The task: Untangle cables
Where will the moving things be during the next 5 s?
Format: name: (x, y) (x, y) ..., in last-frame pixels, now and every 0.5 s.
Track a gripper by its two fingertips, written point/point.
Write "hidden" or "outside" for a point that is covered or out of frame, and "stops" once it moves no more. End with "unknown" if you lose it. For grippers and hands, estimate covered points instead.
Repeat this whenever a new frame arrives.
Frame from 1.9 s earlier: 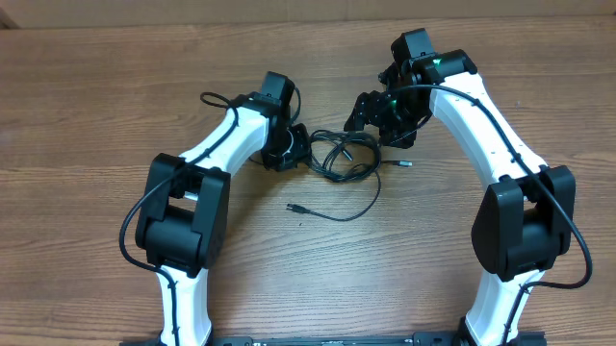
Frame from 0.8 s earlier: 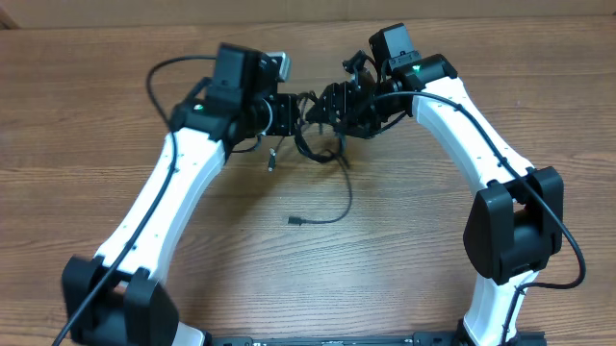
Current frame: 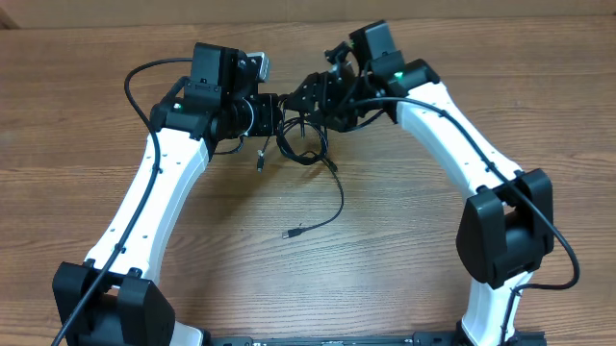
black cable: (308, 156) (307, 158) (296, 180) (301, 169) (303, 161) (304, 155) (305, 151) (304, 152) (303, 148) (294, 157) (288, 159)
black cable: (298, 137) (297, 140) (291, 154) (295, 144) (299, 134) (302, 125) (304, 121) (302, 124) (301, 117) (285, 137) (277, 144)
robot's left gripper: (279, 116)/(279, 116) (280, 117)/(280, 117) (274, 108)/(274, 108) (283, 108)/(283, 108) (296, 104)/(296, 104) (300, 94)/(300, 94) (296, 92)/(296, 92) (296, 92)/(296, 92) (293, 82)/(293, 82) (272, 98)/(272, 98) (264, 102)/(265, 102)
robot's right gripper: (286, 108)/(307, 120) (292, 116)/(311, 127) (331, 145)/(344, 151) (327, 141)/(338, 145) (329, 101)/(344, 108) (327, 99)/(340, 107) (313, 100)/(325, 107) (303, 105)/(319, 115) (306, 137)/(323, 144) (318, 141)/(338, 145) (317, 147)/(335, 135)

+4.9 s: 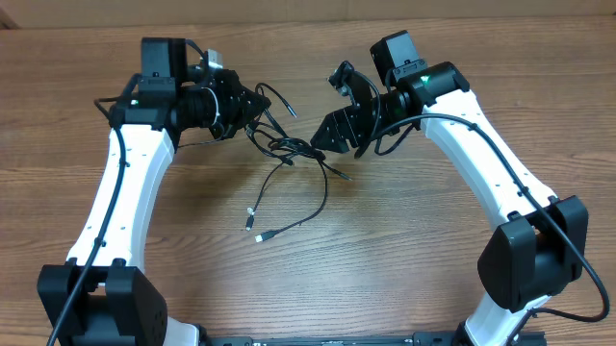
black cable: (289, 160) (284, 158) (282, 160) (283, 172) (290, 182) (305, 182) (298, 168) (291, 154) (294, 154) (288, 153) (278, 155)
black cable: (278, 144) (274, 143) (273, 146) (274, 156) (282, 168) (301, 173) (295, 160) (289, 146) (292, 146) (287, 143) (278, 145)
robot's left gripper: (266, 103)/(266, 102) (262, 100)/(262, 99) (263, 99)/(263, 99) (256, 99)/(256, 98) (277, 121)/(277, 121) (281, 142)/(303, 128) (234, 152)/(257, 136) (239, 150)/(261, 136) (279, 144)/(291, 135) (283, 137)/(284, 136) (250, 135)/(250, 135)
robot's right gripper: (316, 145)/(336, 135) (314, 166)/(325, 146) (305, 165)/(307, 156) (302, 168)/(302, 168) (298, 159)/(298, 159) (296, 150)/(296, 150) (291, 136)/(291, 136) (287, 118)/(287, 118) (287, 117)/(287, 117) (287, 117)/(287, 117) (348, 126)/(348, 126)

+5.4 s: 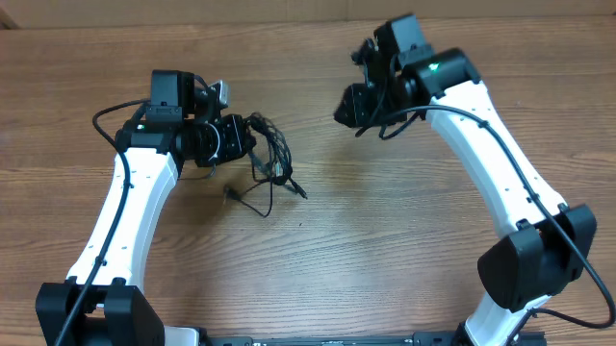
black cable: (267, 161) (257, 172) (256, 173) (254, 173) (261, 176) (267, 180) (270, 184) (269, 162) (273, 142) (291, 139) (292, 151)
black cable: (269, 153) (260, 163) (258, 165) (255, 166) (264, 167) (272, 169) (274, 175) (270, 152) (270, 132) (289, 127) (286, 138)
robot's left gripper: (251, 143)/(252, 143) (241, 151)/(241, 151) (240, 152)/(240, 152) (241, 154)/(241, 154) (247, 157)/(248, 157) (256, 156)/(256, 156) (247, 160)/(247, 160) (226, 157)/(226, 157) (218, 145)/(218, 144) (243, 137)/(244, 137) (263, 139)/(264, 139)
robot's right gripper: (337, 117)/(354, 116) (287, 136)/(310, 122) (270, 147)/(284, 136) (276, 136)/(287, 130) (272, 150)/(280, 143) (275, 151)/(276, 150) (276, 163)/(276, 163) (286, 154)/(286, 154) (326, 116)/(326, 115) (363, 103)/(378, 105) (353, 95)/(373, 102)

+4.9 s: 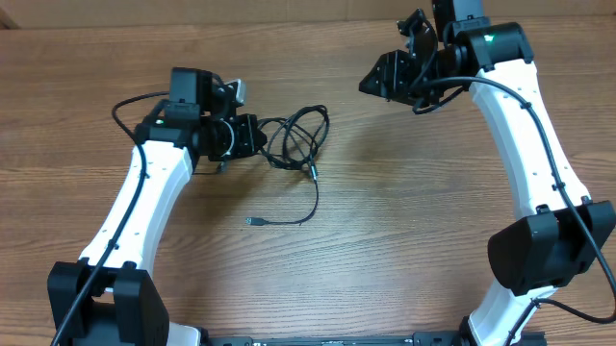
black cable: (295, 154) (289, 147) (292, 146) (293, 148) (287, 145) (287, 143) (288, 141) (290, 139) (292, 141) (295, 144) (297, 147)
black cable: (289, 140) (283, 133) (286, 133) (288, 136) (282, 133) (283, 131) (286, 128) (289, 126) (291, 130) (293, 135) (296, 139)
robot's left gripper: (264, 140)/(264, 140) (257, 137)/(257, 137) (270, 132)/(270, 131) (278, 129)/(278, 129) (269, 133)/(269, 132) (241, 134)/(241, 134) (266, 125)/(266, 125) (271, 125)/(271, 125) (278, 126)/(278, 126) (282, 126)/(282, 126) (285, 130)/(285, 130)
robot's right gripper: (361, 90)/(382, 96) (306, 126)/(323, 128) (285, 132)/(298, 133) (283, 131)/(295, 132) (280, 132)/(280, 132) (376, 59)/(376, 59) (380, 80)/(396, 89) (314, 100)/(324, 104) (290, 117)/(300, 122) (280, 119)/(290, 124) (281, 129)/(286, 132)

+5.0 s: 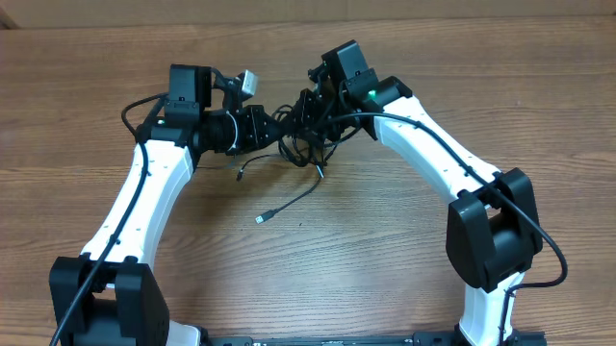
black cable: (297, 147) (303, 152) (303, 149) (305, 146) (303, 141) (291, 137) (289, 137) (283, 131) (277, 120) (289, 126) (296, 123)
black cable: (296, 139) (300, 142) (309, 137) (319, 135) (320, 132) (299, 127) (291, 126) (282, 119) (273, 108) (288, 116) (295, 115)
robot's left gripper: (285, 130)/(286, 130) (283, 135)/(283, 135) (262, 142)/(262, 142) (277, 131)/(277, 131) (267, 125)/(267, 126) (272, 126)/(272, 126) (263, 125)/(263, 124) (253, 123)/(253, 123) (252, 110)/(252, 110) (279, 106)/(279, 106) (284, 120)/(285, 120)
robot's right gripper: (282, 130)/(286, 132) (300, 134)/(300, 134) (358, 85)/(358, 85) (417, 117)/(417, 117) (476, 124)/(476, 124) (420, 114)/(426, 117) (340, 132)/(354, 133) (290, 134)/(309, 137) (289, 134)/(311, 137) (292, 133)/(315, 135) (299, 132)/(315, 137)

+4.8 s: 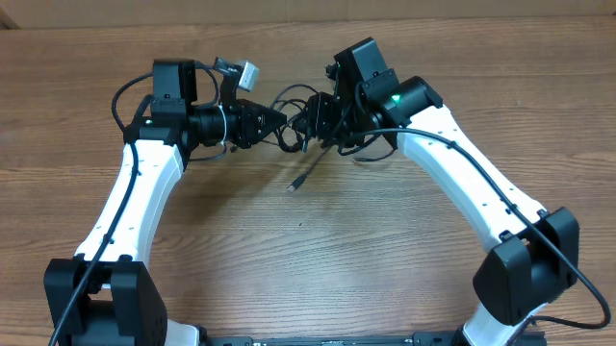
black cable: (296, 129) (295, 115) (294, 102) (310, 161) (308, 202) (302, 216) (302, 216) (302, 216) (299, 215) (299, 210) (306, 185)
black cable: (296, 121) (293, 107) (290, 92) (289, 154) (291, 200) (288, 215) (288, 215) (288, 215) (286, 214) (286, 208) (288, 181)
robot's left gripper: (284, 119)/(284, 119) (273, 116)/(274, 116) (274, 83)/(274, 83) (269, 147)/(271, 147) (233, 155)/(265, 154) (280, 168)/(299, 174) (255, 206)/(281, 202) (258, 198)/(288, 197) (245, 208)/(270, 210) (253, 205)/(254, 205) (261, 170)/(261, 170)
robot's right gripper: (297, 128)/(317, 134) (293, 141)/(306, 141) (278, 148)/(290, 146) (338, 117)/(353, 119) (350, 117)/(373, 121) (353, 121)/(379, 125) (354, 126)/(382, 130) (354, 125)/(382, 130) (354, 125)/(382, 130) (351, 123)/(375, 128) (329, 135)/(352, 138)

